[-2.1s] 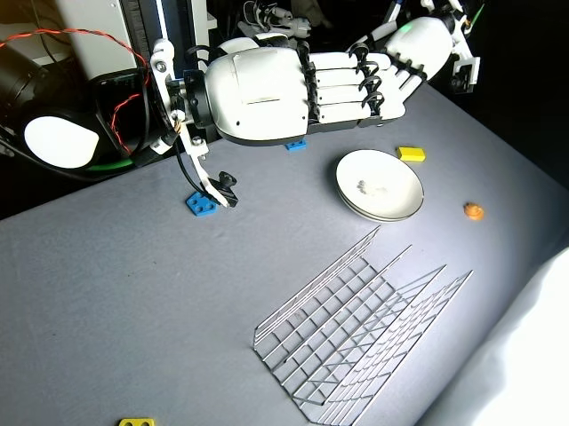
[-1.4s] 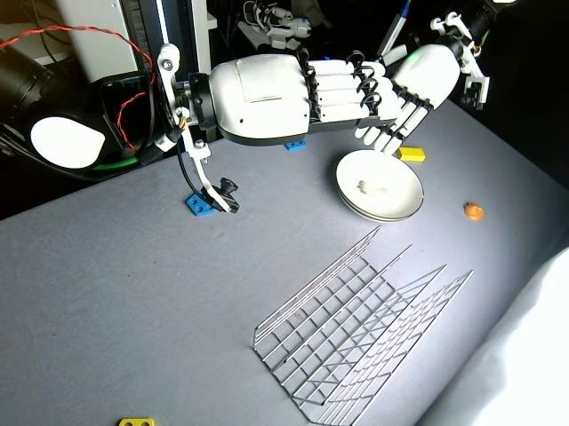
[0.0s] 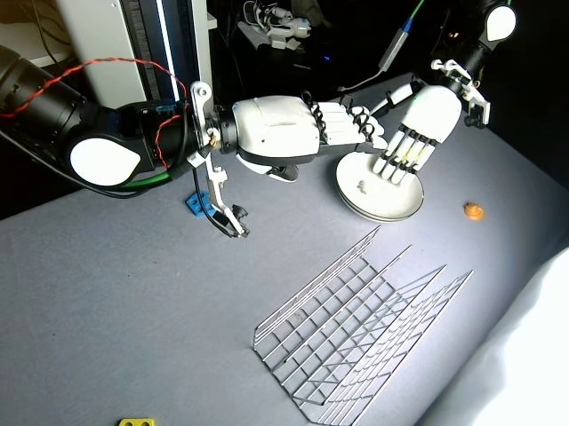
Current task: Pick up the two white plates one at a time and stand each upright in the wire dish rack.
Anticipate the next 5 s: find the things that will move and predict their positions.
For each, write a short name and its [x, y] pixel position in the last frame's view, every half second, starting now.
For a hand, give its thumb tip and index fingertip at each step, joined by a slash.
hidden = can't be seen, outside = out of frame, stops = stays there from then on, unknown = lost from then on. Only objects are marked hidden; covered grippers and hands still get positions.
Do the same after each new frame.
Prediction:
white plate: [380, 184] [380, 184] [376, 187] [361, 194] [361, 193] [368, 190] [372, 189] stops
left robot hand: [295, 177]/[380, 131] [297, 183]/[382, 138] [301, 187]/[385, 144] [302, 192]/[381, 152] [300, 205]/[378, 167] [303, 213]/[377, 175] [308, 217]/[375, 179] [320, 216]/[381, 181] [334, 216]/[383, 182] [344, 214]/[377, 183] [349, 208]/[371, 181]
right robot hand: [366, 117]/[376, 171] [364, 120]/[375, 172] [358, 122]/[367, 176] [349, 124]/[351, 182] [346, 127]/[351, 185] [348, 128]/[357, 184] [350, 129]/[360, 182] [351, 129]/[363, 182] [351, 130]/[365, 182] [352, 130]/[368, 182] [357, 128]/[374, 181]

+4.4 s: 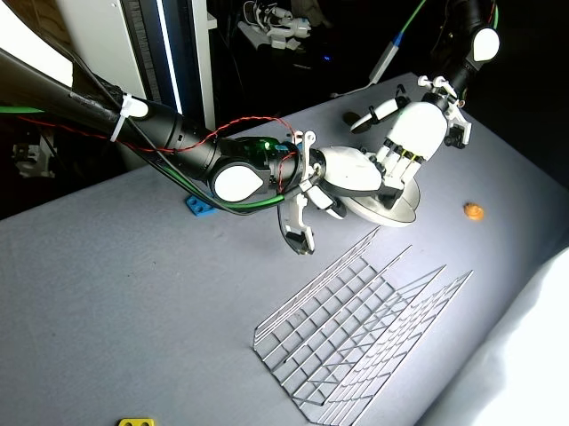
white plate: [377, 189] [374, 188] [374, 187] [369, 184] [364, 177] [368, 163] [379, 151] [389, 154] [411, 181] [408, 227] [395, 262]
left robot hand: [343, 216]/[379, 184] [349, 209]/[371, 182] [349, 205]/[370, 180] [346, 199]/[368, 175] [347, 184]/[369, 160] [355, 161]/[382, 138] [364, 140]/[397, 121] [373, 136]/[413, 118] [390, 154]/[438, 141] [385, 195]/[437, 191] [379, 229]/[425, 239]
right robot hand: [352, 130]/[367, 182] [354, 130]/[371, 182] [370, 122]/[389, 178] [383, 104]/[409, 161] [396, 98]/[433, 155] [410, 101]/[457, 156] [410, 101]/[451, 159] [409, 106]/[443, 167] [398, 112]/[425, 174] [382, 121]/[408, 179] [377, 124]/[403, 181]

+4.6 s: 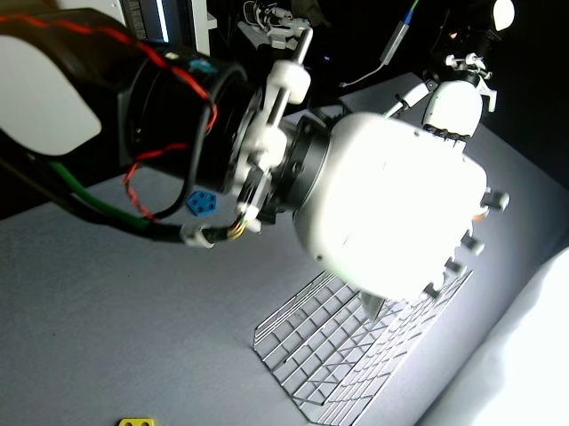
white plate: [405, 237] [393, 268] [380, 300] [371, 313] [362, 325] [359, 330] [364, 330] stops
white plate: hidden hidden [377, 186] [377, 186] [377, 185] [377, 185] [377, 185] [377, 185] [385, 186] [396, 188] [398, 187]
left robot hand: [382, 204]/[436, 202] [378, 235]/[422, 248] [373, 266]/[408, 294] [366, 280]/[398, 307] [359, 294]/[388, 320] [358, 298]/[386, 325] [380, 291]/[410, 331] [394, 278]/[448, 330] [383, 233]/[453, 252] [367, 181]/[450, 154] [349, 176]/[428, 149]

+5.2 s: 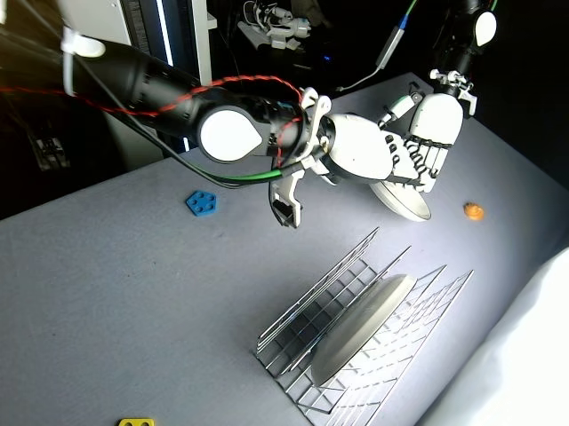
white plate: [398, 187] [399, 187] [398, 187] [397, 187] [394, 186] [391, 185] [387, 186] [370, 182] [359, 171] [360, 162] [365, 176]
left robot hand: [351, 185]/[424, 162] [363, 192]/[422, 171] [371, 196]/[419, 177] [374, 196]/[409, 180] [374, 192]/[397, 177] [371, 190]/[390, 175] [366, 192]/[387, 176] [354, 185]/[376, 167] [346, 167]/[372, 149] [346, 150]/[378, 135] [349, 158]/[386, 148]
right robot hand: [373, 131]/[398, 185] [373, 132]/[398, 185] [373, 132]/[398, 185] [373, 132]/[398, 185] [373, 132]/[398, 185] [378, 130]/[407, 184] [393, 125]/[429, 181] [397, 122]/[437, 178] [396, 117]/[431, 176] [392, 116]/[424, 175] [390, 116]/[422, 175]

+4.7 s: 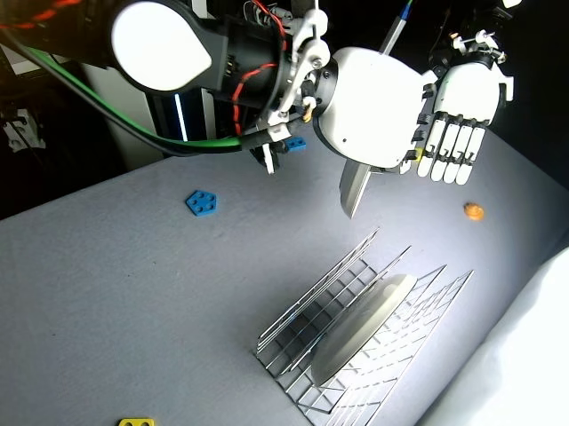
white plate: [364, 330] [364, 330] [364, 330] [364, 330] [364, 330] [364, 331] [368, 334] [372, 338] [374, 340] [374, 340] [369, 335]
white plate: [362, 160] [367, 186] [371, 213] [375, 237] [376, 251] [373, 261] [369, 265] [365, 269] stops
left robot hand: [347, 145]/[381, 132] [350, 167]/[389, 158] [353, 190]/[397, 184] [356, 211]/[403, 208] [358, 224]/[402, 225] [358, 235]/[398, 236] [355, 240]/[394, 242] [352, 245]/[391, 247] [351, 243]/[395, 250] [352, 231]/[412, 250] [354, 212]/[437, 211]

